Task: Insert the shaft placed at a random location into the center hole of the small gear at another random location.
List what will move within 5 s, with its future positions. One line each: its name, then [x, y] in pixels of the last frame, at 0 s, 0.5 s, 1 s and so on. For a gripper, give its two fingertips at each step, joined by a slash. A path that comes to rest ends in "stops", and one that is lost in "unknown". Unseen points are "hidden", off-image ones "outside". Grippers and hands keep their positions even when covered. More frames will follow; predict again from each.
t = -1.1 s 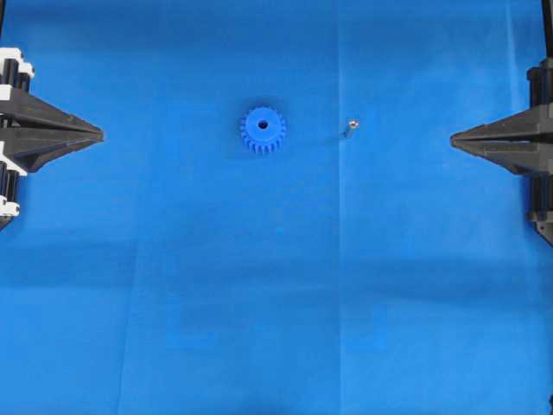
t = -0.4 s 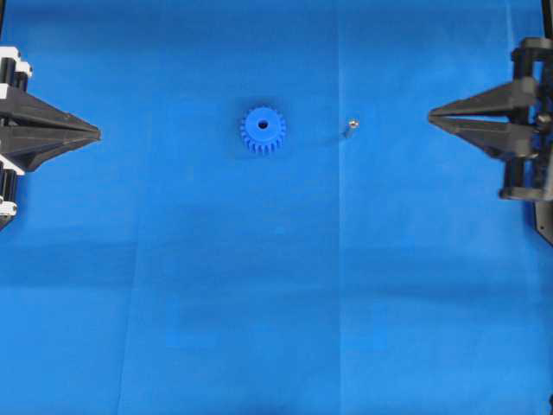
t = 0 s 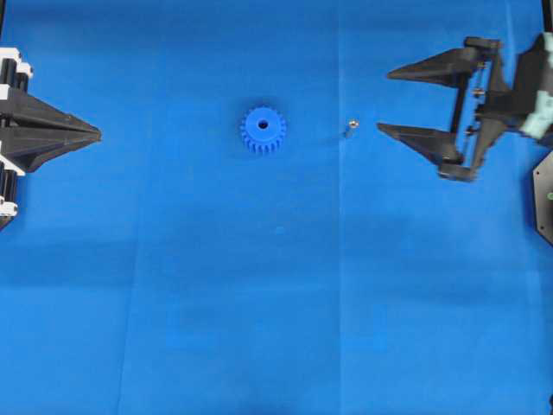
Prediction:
small metal shaft: [352, 128] [352, 128] [352, 128] [348, 120] [337, 112] [299, 105] [279, 109] [263, 115] [261, 119] [262, 121] [262, 123]
robot's right gripper: [371, 122]/[382, 76] [339, 134]/[354, 97] [334, 133]/[346, 107] [338, 123]/[340, 119] [332, 110]/[334, 105] [289, 100]/[290, 96] [245, 95]/[246, 91] [242, 109]/[244, 104] [244, 114]/[245, 109] [245, 120]/[247, 116] [244, 120]/[246, 116]

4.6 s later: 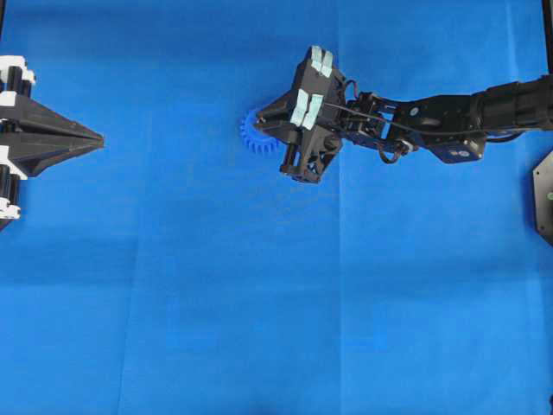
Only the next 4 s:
robot's left gripper: [88, 140]/[87, 147] [88, 140]/[87, 147] [85, 139]/[84, 146] [83, 139]/[82, 146] [78, 139]/[77, 146] stops
robot's right gripper: [244, 120]/[246, 115] [244, 122]/[247, 114] [234, 133]/[251, 94] [232, 111]/[250, 68] [265, 117]/[281, 74] [335, 126]/[349, 81] [351, 126]/[363, 80] stops

